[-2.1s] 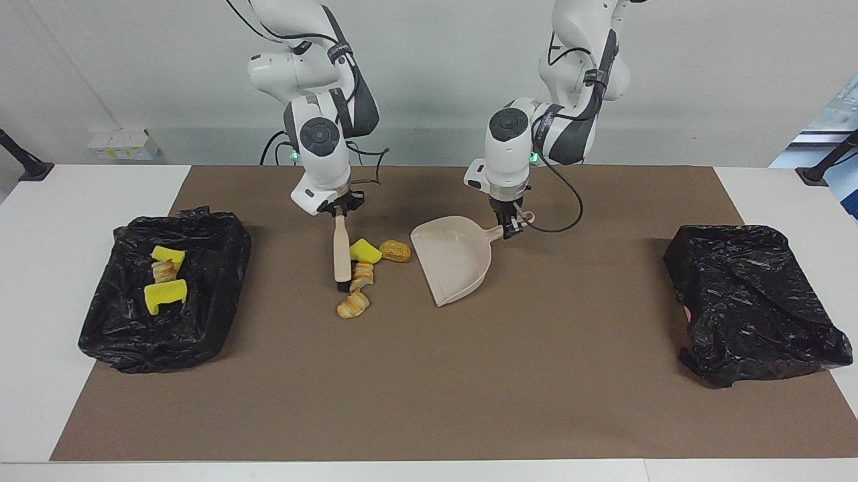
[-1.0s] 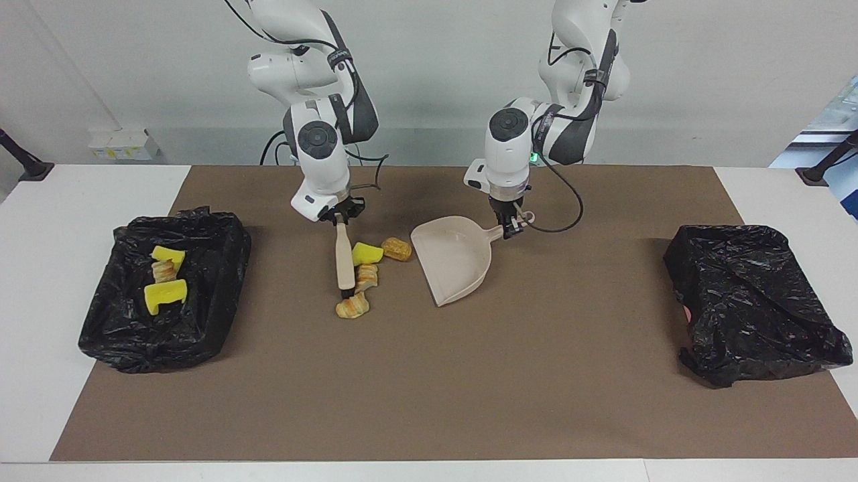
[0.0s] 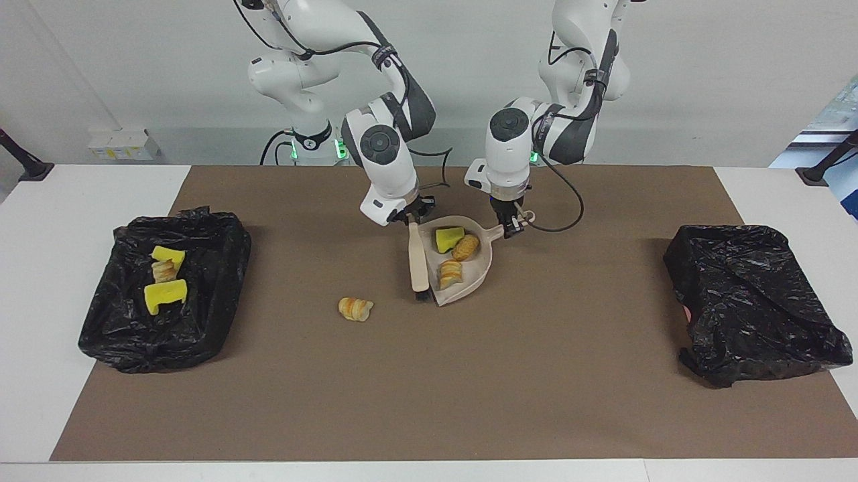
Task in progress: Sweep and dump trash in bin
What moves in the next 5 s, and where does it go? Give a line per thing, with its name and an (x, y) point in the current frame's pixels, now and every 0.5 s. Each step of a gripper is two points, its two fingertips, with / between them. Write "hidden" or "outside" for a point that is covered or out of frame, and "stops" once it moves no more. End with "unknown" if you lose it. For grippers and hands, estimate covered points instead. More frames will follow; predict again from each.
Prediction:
beige hand brush: (417, 257) (371, 269) (322, 284) (323, 298) (377, 288) (424, 268) (416, 264) (386, 256) (399, 240) (430, 224) (437, 218)
beige dustpan: (456, 256) (457, 256) (459, 257) (463, 260) (464, 261) (466, 262) (469, 263) (471, 266) (532, 268) (611, 269) (682, 270)
yellow sponge piece: (448, 238) (447, 239) (447, 240) (451, 242) (452, 244) (452, 244) (454, 245) (457, 247) (515, 248) (590, 248) (656, 248)
brown bread roll: (465, 246) (463, 247) (464, 248) (468, 250) (469, 252) (472, 251) (474, 251) (477, 252) (537, 255) (615, 257) (683, 256)
small striped croissant: (450, 273) (452, 274) (455, 276) (459, 279) (461, 280) (472, 278) (487, 275) (490, 277) (551, 281) (631, 286) (707, 284)
small striped croissant: (355, 309) (355, 309) (355, 309) (357, 309) (397, 302) (449, 285) (466, 285) (469, 287) (528, 290) (604, 293) (680, 294)
robot's left gripper: (503, 228)/(508, 237) (504, 229)/(509, 237) (505, 229)/(511, 237) (509, 231)/(515, 239) (509, 231)/(516, 239) (511, 231)/(517, 239) (515, 233)/(522, 241) (521, 235)/(528, 244) (571, 240)/(578, 250) (674, 240)/(683, 250) (758, 236)/(771, 245)
robot's right gripper: (407, 223)/(416, 222) (373, 224)/(383, 223) (309, 246)/(320, 246) (335, 260)/(345, 259) (391, 243)/(400, 240) (408, 234)/(417, 230) (392, 230)/(401, 226) (359, 217)/(368, 214) (367, 213)/(377, 212) (418, 195)/(427, 194) (436, 189)/(445, 189)

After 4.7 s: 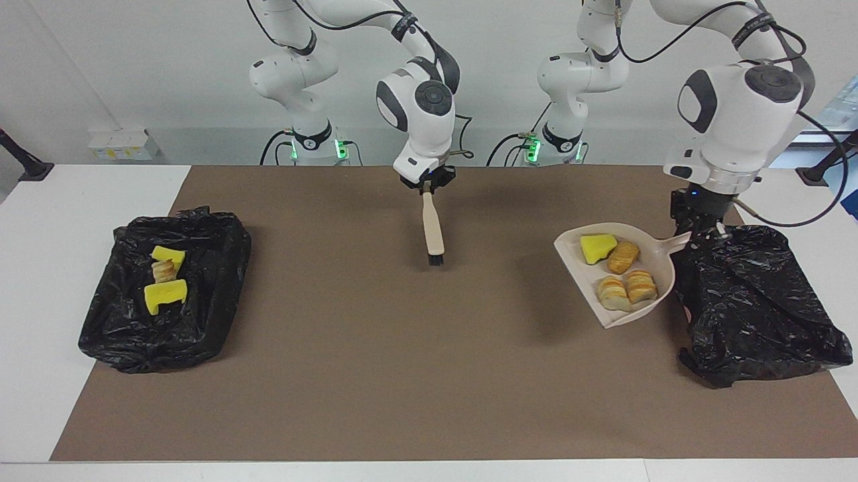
beige hand brush: (432, 222) (440, 215) (446, 210) stops
beige dustpan: (619, 269) (711, 270) (789, 270) (809, 268) (828, 259) (842, 244) (840, 242) (811, 250) (729, 275) (656, 296) (552, 314)
yellow sponge piece: (598, 248) (682, 248) (753, 247) (764, 246) (774, 241) (782, 235) (778, 251) (775, 262) stops
brown bread roll: (622, 257) (712, 256) (787, 254) (785, 259) (741, 257) (706, 244) stops
small striped croissant: (641, 285) (738, 284) (819, 282) (814, 284) (772, 288) (743, 288) stops
small striped croissant: (614, 293) (711, 294) (790, 294) (782, 298) (744, 301) (725, 297) stops
robot's left gripper: (702, 238)/(713, 248) (786, 233)/(800, 243) outside outside outside outside outside outside (786, 231)/(798, 243) (661, 259)/(672, 269) (562, 279)/(570, 289)
robot's right gripper: (427, 190)/(437, 190) (436, 189)/(446, 188) (424, 178)/(458, 177) (380, 182)/(418, 177) (296, 191)/(340, 182) (222, 189)/(269, 186) (189, 179)/(237, 180) stops

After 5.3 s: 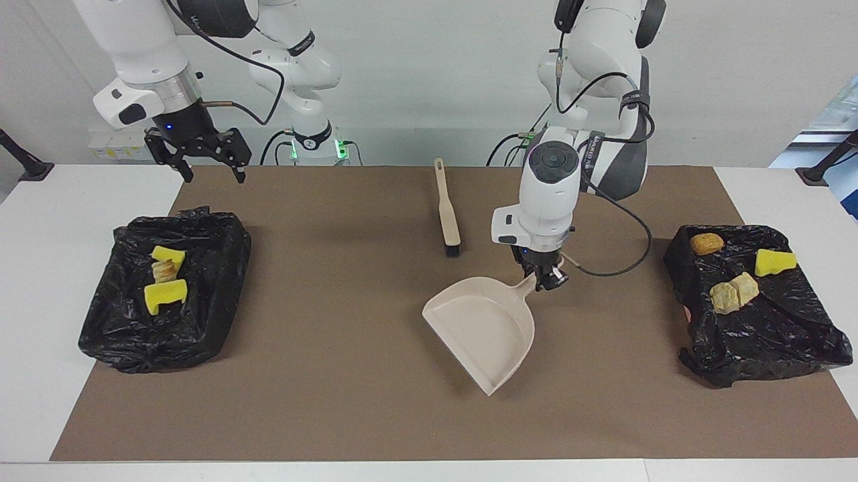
beige dustpan: (484, 327) (484, 334) (484, 342) (475, 346) (463, 348) (460, 348) stops
robot's left gripper: (530, 279)/(540, 288) (503, 283)/(516, 288) (481, 280)/(495, 282) (462, 290)/(475, 290) (452, 290)/(465, 291) (451, 290)/(464, 290) (451, 288)/(463, 289) (443, 286)/(468, 287) (446, 283)/(485, 284) (507, 276)/(550, 276) (594, 231)/(642, 231)

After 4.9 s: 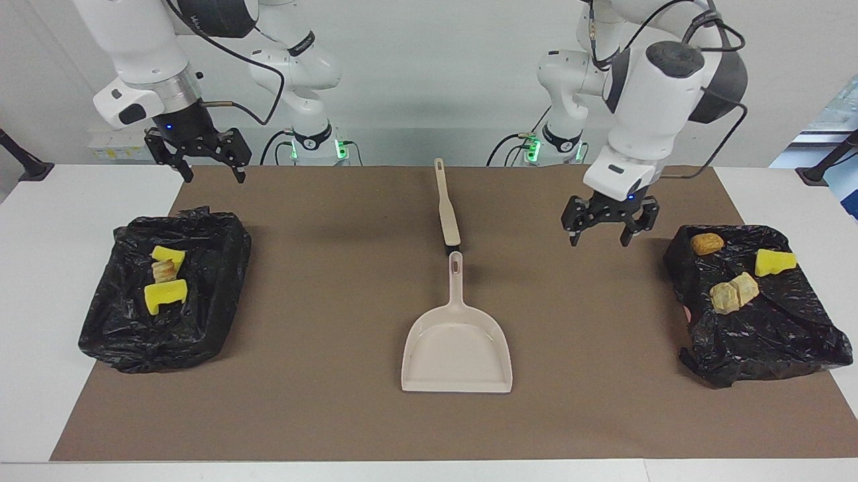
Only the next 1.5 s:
robot's left gripper: (576, 243)/(622, 243) (638, 207)/(687, 209) (666, 184)/(719, 189) (659, 177)/(709, 181)

